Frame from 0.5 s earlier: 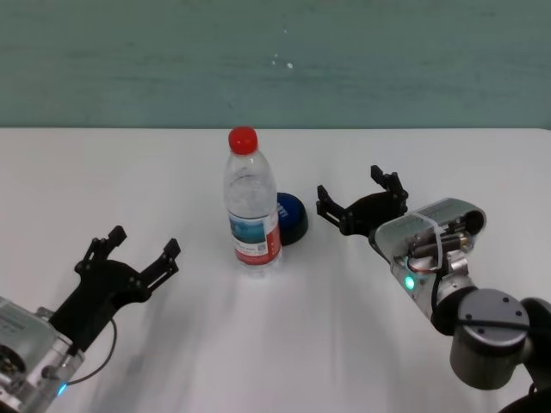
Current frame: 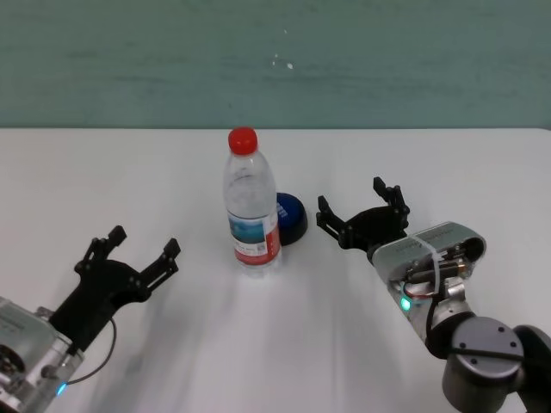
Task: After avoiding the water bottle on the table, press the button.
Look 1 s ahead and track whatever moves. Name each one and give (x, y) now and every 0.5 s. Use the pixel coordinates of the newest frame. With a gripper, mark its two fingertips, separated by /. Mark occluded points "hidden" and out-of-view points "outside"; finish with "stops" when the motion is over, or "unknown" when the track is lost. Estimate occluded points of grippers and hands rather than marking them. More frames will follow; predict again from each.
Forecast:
robot's right gripper: (317, 191)/(370, 174) (321, 199)/(374, 182) (321, 201)/(374, 184)

